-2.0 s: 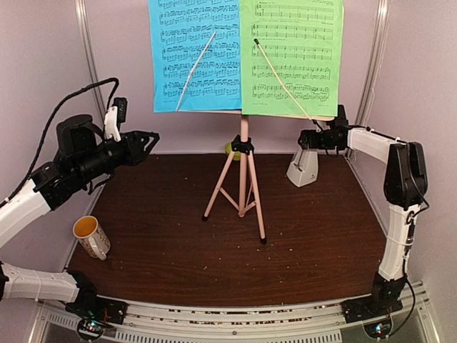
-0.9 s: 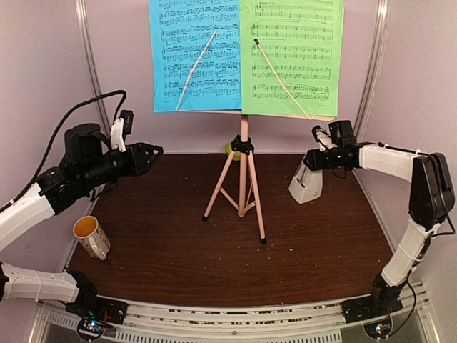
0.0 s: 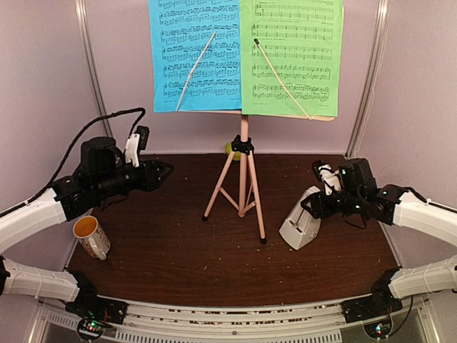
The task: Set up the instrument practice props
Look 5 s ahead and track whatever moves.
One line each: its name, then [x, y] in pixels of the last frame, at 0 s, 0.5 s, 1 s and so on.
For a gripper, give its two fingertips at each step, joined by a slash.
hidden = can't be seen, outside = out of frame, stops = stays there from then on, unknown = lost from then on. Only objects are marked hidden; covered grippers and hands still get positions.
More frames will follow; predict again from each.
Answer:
white metronome: [301, 222] [296, 234] [290, 248] [281, 259] [262, 263] [256, 266] [261, 259] [259, 265] [256, 269] stops
clear plastic metronome cover: [298, 217] [294, 229] [289, 243] [281, 255] [263, 260] [258, 264] [263, 257] [261, 265] [259, 270] stops
robot's left gripper: [165, 167]/[173, 168] [186, 183]/[197, 188] [206, 200]/[216, 211] [209, 214]/[218, 228] [218, 243]/[221, 259] [224, 259]/[225, 274] [225, 253]/[228, 278] [230, 257]/[231, 284] [235, 251]/[236, 283] [238, 252]/[237, 280] [240, 252]/[239, 277]
robot's right gripper: [302, 204]/[315, 198] [297, 218]/[310, 211] [292, 229]/[306, 221] [282, 249]/[293, 235] [259, 260]/[261, 239] [260, 265]/[260, 243] [267, 259]/[269, 234] [260, 273]/[258, 249] [255, 280]/[251, 256] stops

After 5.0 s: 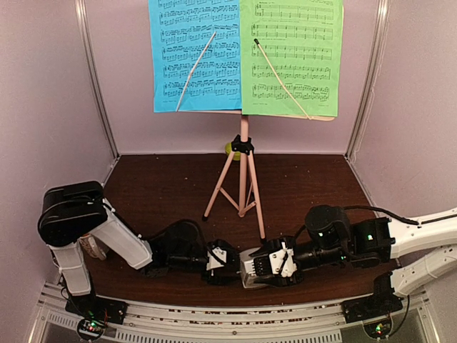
white metronome: [256, 268] [257, 267] [247, 268] [228, 263] [226, 265] [226, 265] [226, 265] [224, 263] [221, 260] [213, 263] [212, 260]
clear plastic metronome cover: [259, 270] [260, 270] [247, 268] [227, 260] [225, 261] [225, 262] [225, 262] [223, 260] [218, 258] [210, 261] [209, 260]
robot's left gripper: [240, 253]/[239, 277] [240, 258]/[239, 272] [223, 226]/[230, 255] [190, 206]/[206, 234] [197, 220]/[207, 250] [218, 230]/[222, 262] [230, 243]/[231, 273] [240, 248]/[238, 272] [230, 237]/[228, 266] [225, 242]/[221, 272] [224, 238]/[221, 269]
robot's right gripper: [255, 282]/[250, 258] [254, 282]/[249, 258] [242, 273]/[241, 249] [222, 258]/[227, 238] [218, 255]/[225, 225] [245, 238]/[256, 207] [265, 253]/[277, 232] [262, 254]/[273, 235] [256, 256]/[264, 246] [238, 257]/[242, 250] [231, 257]/[236, 252]

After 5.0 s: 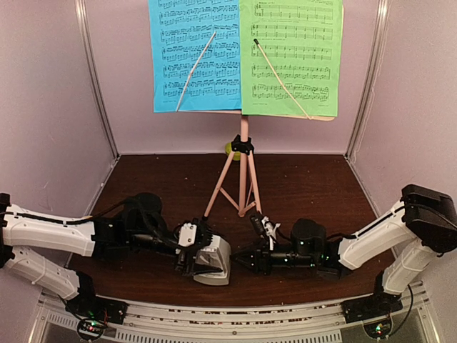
white metronome: [212, 260] [211, 259] [210, 258] [208, 254] [207, 250] [209, 248] [215, 249] [229, 249] [239, 249] [235, 248] [233, 247]
clear plastic metronome cover: [209, 259] [208, 258] [207, 258] [206, 256] [204, 256] [206, 253] [214, 249] [228, 244] [238, 244] [234, 243] [231, 242]
robot's left gripper: [224, 238]/[221, 269] [224, 237]/[222, 267] [223, 236]/[221, 267] [225, 234]/[222, 266] [223, 236]/[217, 270] [221, 236]/[213, 270] [227, 227]/[225, 257] [243, 225]/[240, 250] [253, 227]/[249, 251] [253, 220]/[247, 252] [216, 206]/[222, 241]
robot's right gripper: [231, 258]/[236, 252] [232, 261]/[235, 258] [231, 258]/[233, 257] [230, 253]/[231, 253] [231, 250]/[231, 250] [232, 246]/[232, 246] [241, 244]/[245, 244] [255, 241]/[265, 235] [262, 241]/[276, 232] [263, 260]/[276, 250] [257, 276]/[264, 270]

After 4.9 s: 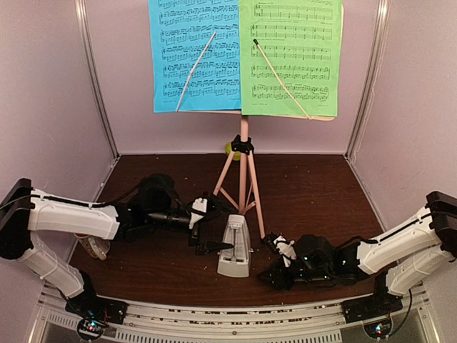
white metronome: [235, 248] [227, 246] [221, 244] [221, 244] stops
clear plastic metronome cover: [234, 243] [222, 240] [212, 239] [212, 238] [211, 235] [211, 235] [211, 235] [211, 235] [211, 235] [207, 234] [175, 235]
robot's left gripper: [233, 210]/[232, 246] [185, 196]/[204, 218] [184, 213]/[202, 234] [205, 226]/[218, 245] [209, 217]/[221, 233] [206, 212]/[216, 231] [209, 210]/[219, 226] [212, 211]/[218, 222] [210, 213]/[216, 224] [201, 209]/[207, 222] [173, 208]/[182, 214]
robot's right gripper: [258, 275]/[266, 268] [243, 268]/[248, 264] [221, 264]/[227, 260] [241, 223]/[248, 220] [224, 213]/[232, 211] [221, 213]/[229, 212] [218, 212]/[226, 211] [218, 212]/[225, 211] [220, 214]/[226, 212] [221, 212]/[227, 210] [221, 212]/[229, 209]

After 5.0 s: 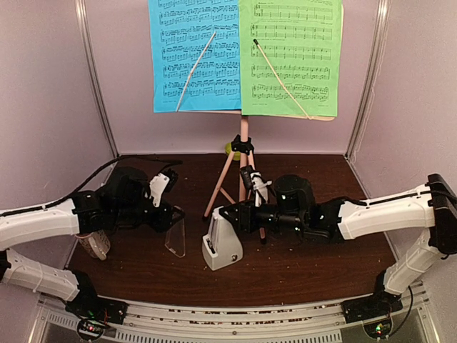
clear plastic metronome cover: [175, 235] [164, 244] stops
robot's left gripper: [173, 208]/[182, 214] [167, 223]/[177, 227] [169, 229]/[181, 233] [174, 215]/[189, 220] [196, 226]/[207, 232] [198, 241]/[208, 246] [200, 245]/[210, 251] [202, 244]/[212, 249] [202, 238]/[212, 243] stops
robot's right gripper: [221, 212]/[229, 209] [223, 217]/[234, 213] [228, 221]/[242, 214] [231, 247]/[245, 239] [234, 256]/[240, 253] [238, 250]/[243, 248] [240, 238]/[246, 235] [243, 232]/[258, 224] [229, 231]/[245, 221] [226, 228]/[239, 221] [227, 224]/[238, 219]

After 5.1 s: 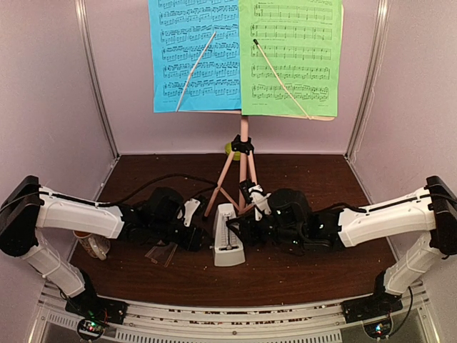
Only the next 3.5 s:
robot's left gripper: [202, 235]/[213, 241] [201, 234]/[212, 240] [201, 231]/[211, 237] [201, 225]/[212, 230] [182, 210]/[193, 213] [163, 199]/[174, 201] [142, 163]/[155, 162] [125, 166]/[146, 164]
robot's right gripper: [227, 223]/[237, 219] [228, 222]/[236, 218] [228, 227]/[242, 220] [238, 223]/[251, 217] [263, 221]/[277, 217] [278, 190]/[297, 187] [316, 161]/[339, 162] [324, 165]/[345, 167]

